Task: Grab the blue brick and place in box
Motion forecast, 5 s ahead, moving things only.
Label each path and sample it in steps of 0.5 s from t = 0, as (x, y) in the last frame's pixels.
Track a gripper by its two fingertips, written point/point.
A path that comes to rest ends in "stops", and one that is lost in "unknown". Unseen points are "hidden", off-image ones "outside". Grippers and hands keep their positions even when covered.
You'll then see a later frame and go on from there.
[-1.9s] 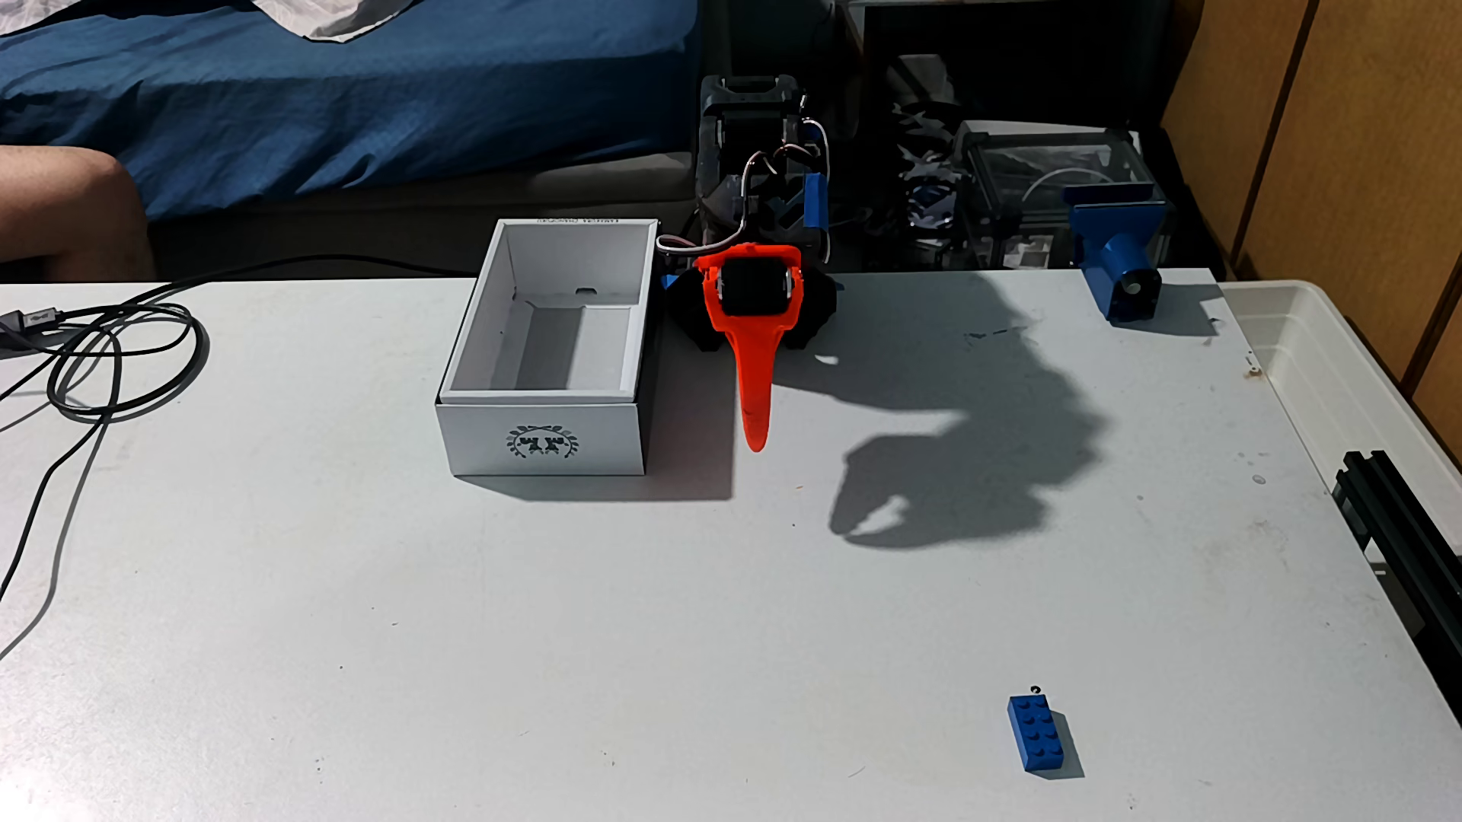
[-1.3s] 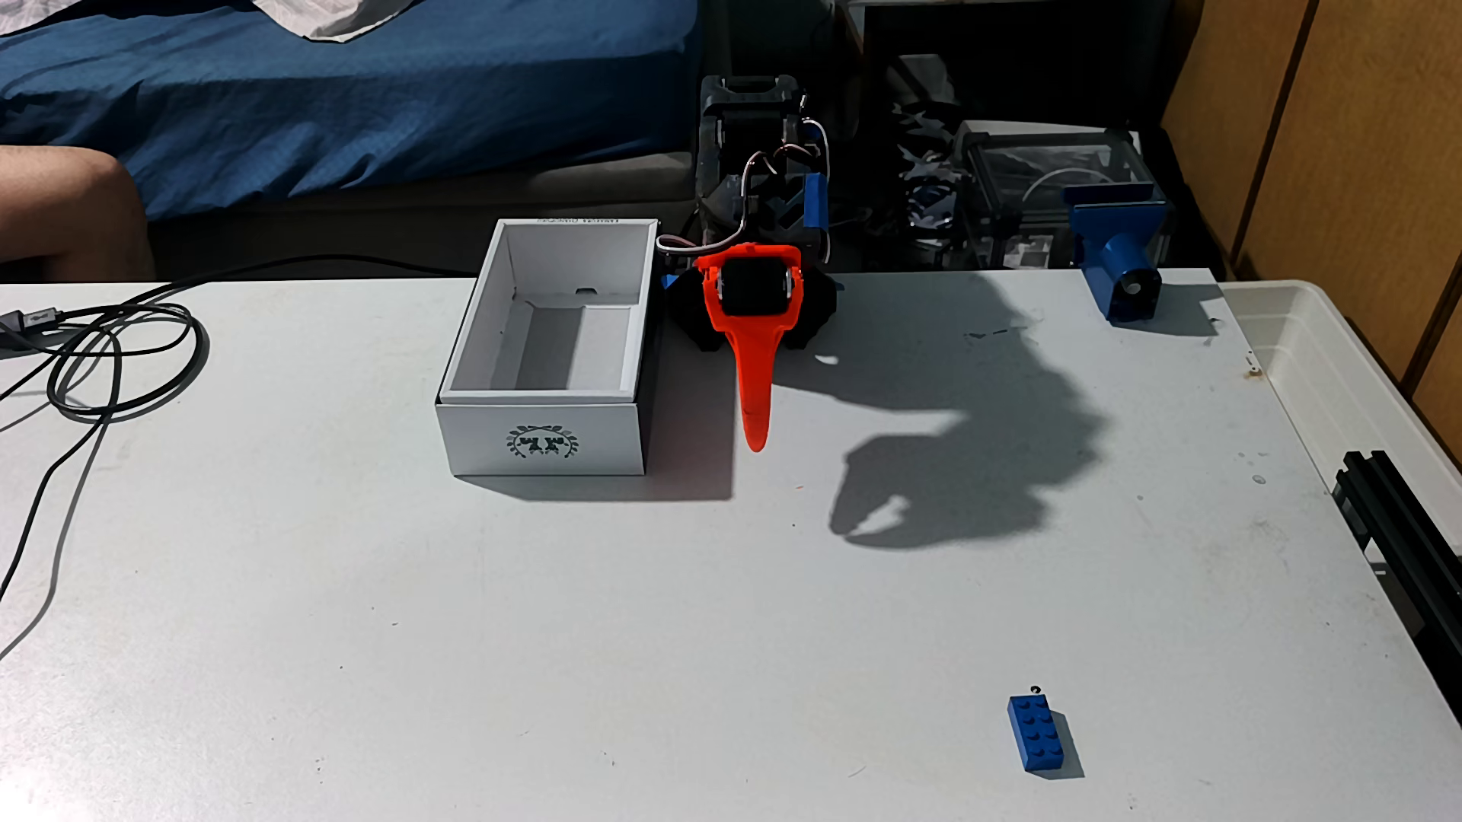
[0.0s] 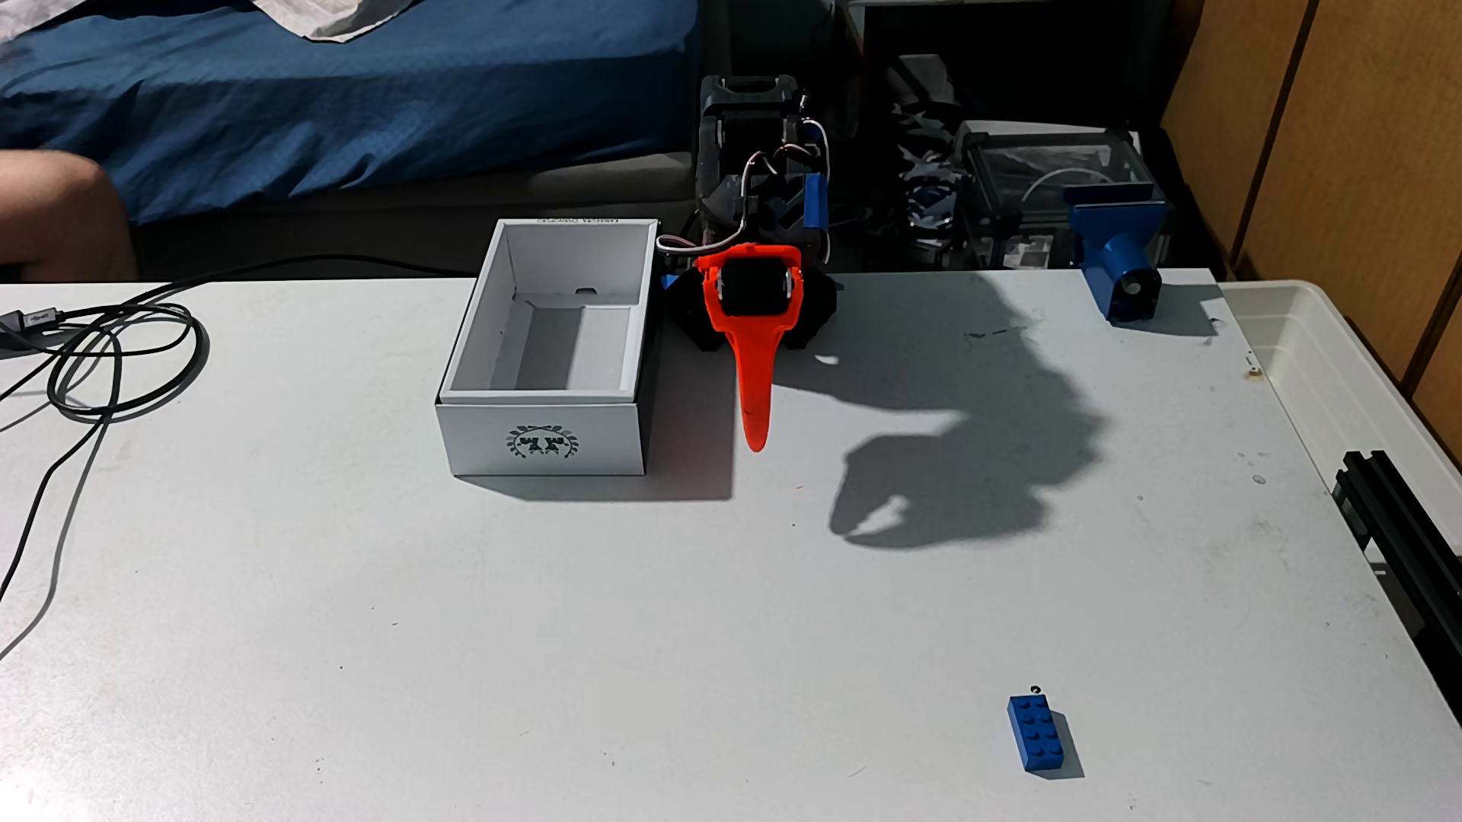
gripper: (759, 452)/(759, 452) (759, 452)/(759, 452) (759, 452)/(759, 452) (759, 452)/(759, 452) (759, 452)/(759, 452) (773, 367)/(773, 367) (775, 335)/(775, 335) (874, 385)/(874, 385) (1010, 508)/(1010, 508) (1064, 618)/(995, 633) (1087, 657)/(939, 693)

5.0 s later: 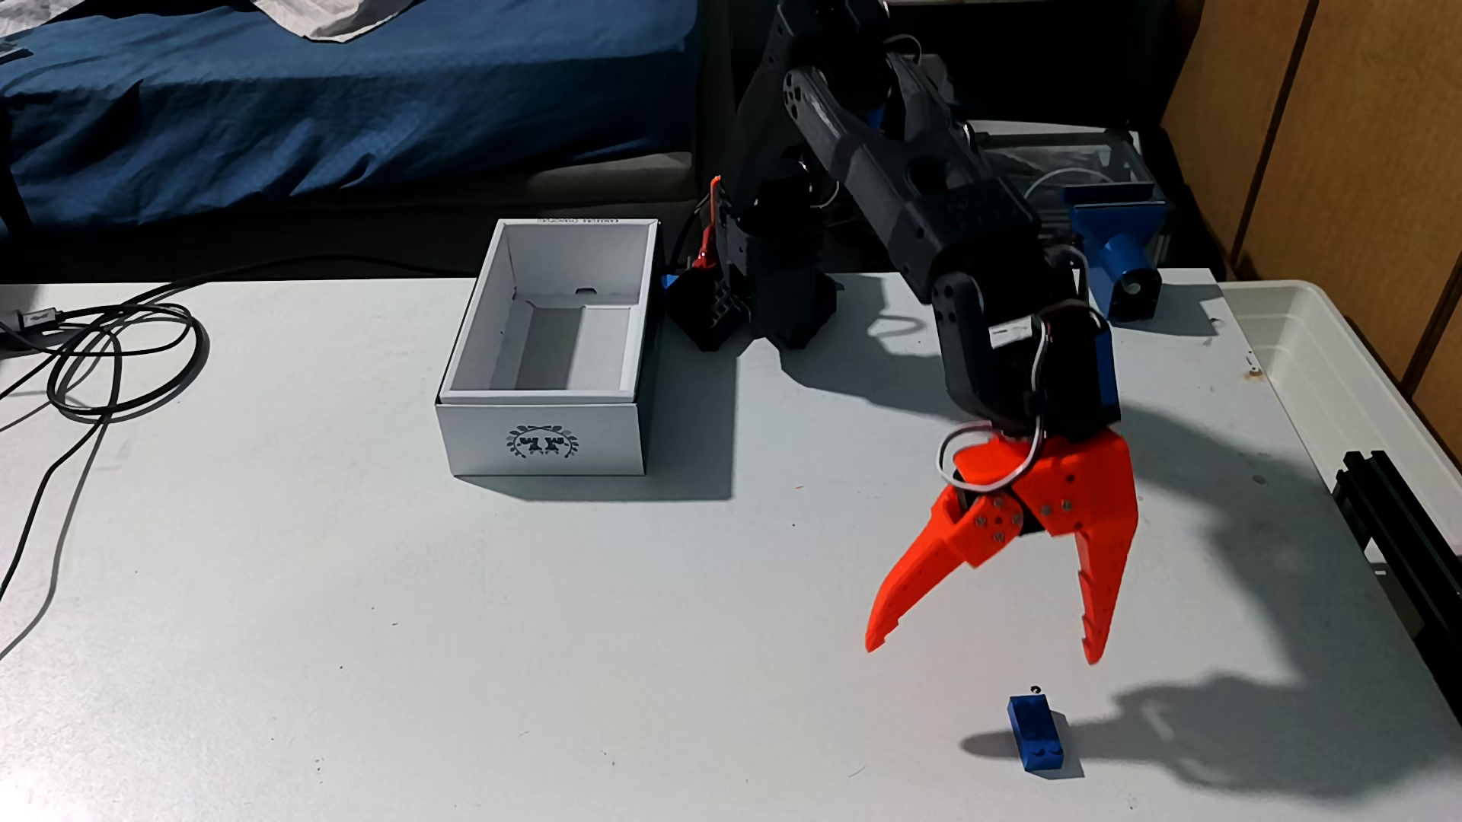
blue brick: (1035, 731) (1035, 731) (1035, 731) (1035, 731) (1035, 731) (1035, 731) (1035, 731) (1035, 731) (1024, 733) (1019, 737) (936, 603)
gripper: (1087, 657)/(939, 693) (1088, 707)/(940, 742) (1105, 751)/(957, 786) (1087, 737)/(994, 757) (1050, 696)/(1007, 704) (1039, 706)/(995, 713) (1040, 710)/(995, 717) (1041, 710)/(996, 717) (1032, 712)/(1001, 717) (1029, 712)/(1013, 714) (985, 659)/(968, 661)

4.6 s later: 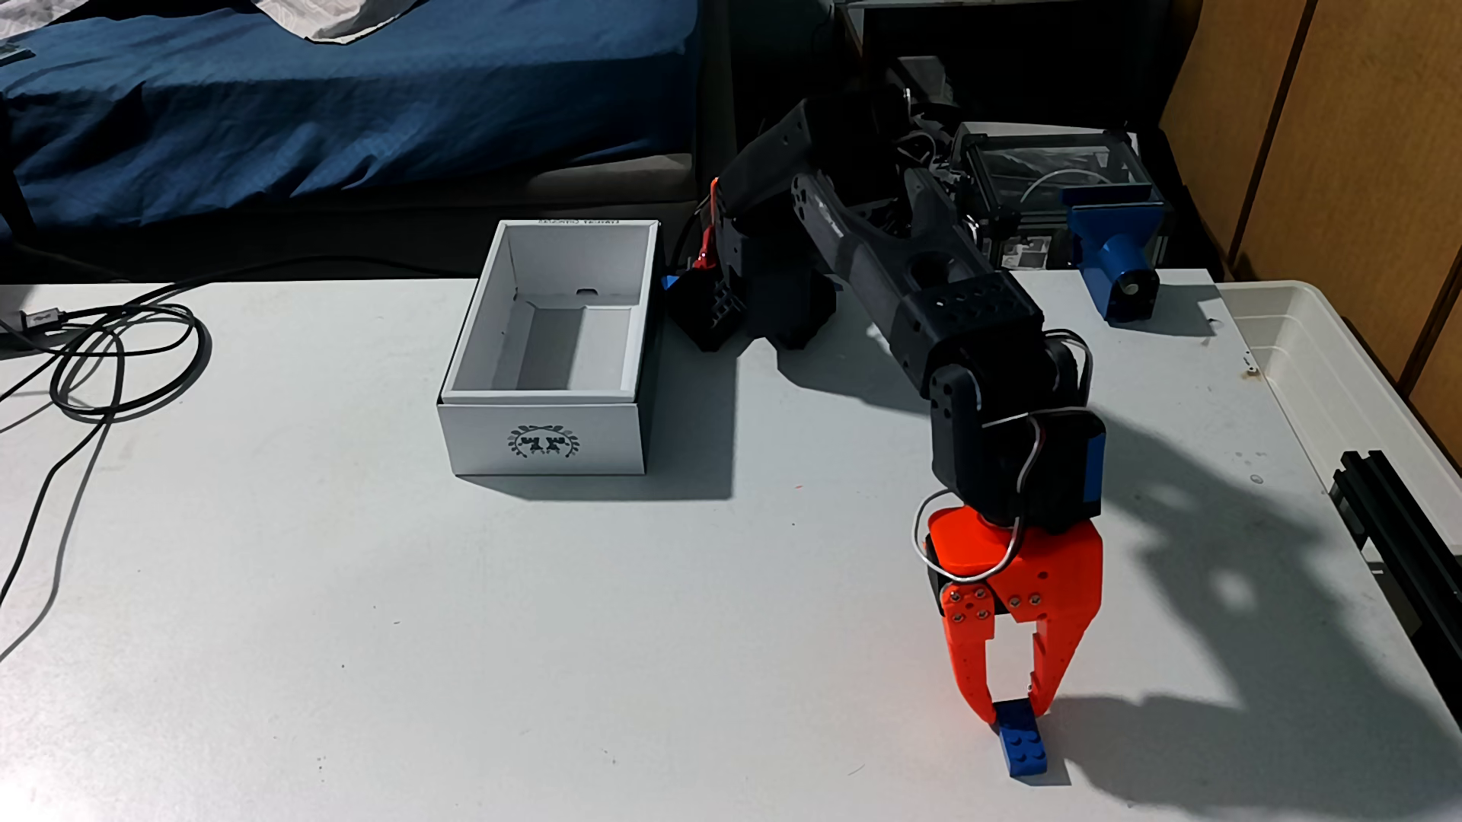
blue brick: (1019, 737) (915, 570) (811, 402) (699, 326) (608, 295) (570, 288) (550, 302) (555, 351) (557, 370) stops
gripper: (1025, 713)/(1009, 716) (971, 617)/(955, 619) (824, 386)/(807, 387) (718, 314)/(704, 312) (633, 291)/(620, 287) (590, 286)/(578, 282) (573, 286)/(539, 273) (597, 361)/(535, 346) (790, 362)/(721, 336) (783, 325)/(761, 268) (775, 421)/(782, 384)

